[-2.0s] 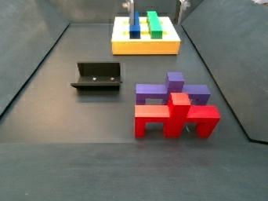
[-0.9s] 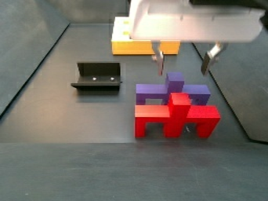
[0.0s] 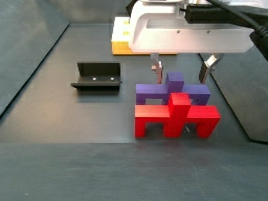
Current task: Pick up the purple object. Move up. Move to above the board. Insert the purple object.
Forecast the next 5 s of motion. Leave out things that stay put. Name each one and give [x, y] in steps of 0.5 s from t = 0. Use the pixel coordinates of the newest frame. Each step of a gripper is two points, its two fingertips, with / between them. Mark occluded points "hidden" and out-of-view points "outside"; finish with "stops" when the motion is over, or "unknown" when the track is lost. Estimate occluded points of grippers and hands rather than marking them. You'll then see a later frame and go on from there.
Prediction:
purple three-legged block: [172, 94] [172, 94] [178, 94] [176, 92] [176, 93] [179, 88] [188, 53] [201, 6] hidden hidden hidden
gripper: [159, 80]/[199, 80] [159, 81]/[198, 80] [170, 81]/[188, 81] [168, 80]/[186, 80] [167, 80]/[185, 80] [169, 75]/[187, 76] [180, 28]/[203, 29] outside outside outside outside

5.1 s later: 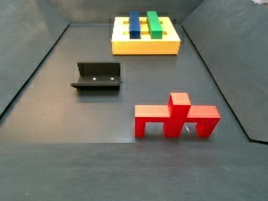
purple three-legged block: hidden hidden [141, 1] [143, 2] [144, 3] [145, 3] [146, 3] [145, 4] [144, 6] [143, 10] [144, 14]
gripper: outside outside outside outside outside outside outside outside outside outside [138, 1]/[148, 1]

